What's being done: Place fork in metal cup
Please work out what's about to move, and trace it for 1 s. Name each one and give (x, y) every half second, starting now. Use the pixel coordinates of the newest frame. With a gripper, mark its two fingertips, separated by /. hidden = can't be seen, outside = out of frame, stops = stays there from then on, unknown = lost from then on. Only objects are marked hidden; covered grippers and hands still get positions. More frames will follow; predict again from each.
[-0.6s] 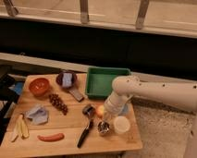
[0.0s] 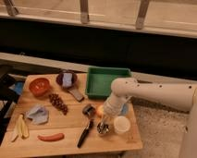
metal cup: (103, 129) (101, 131) (100, 133)
metal fork: (102, 122) (100, 125) (100, 127)
robot's right gripper: (106, 121)/(107, 122) (103, 123)/(108, 125) (99, 122)/(112, 127)

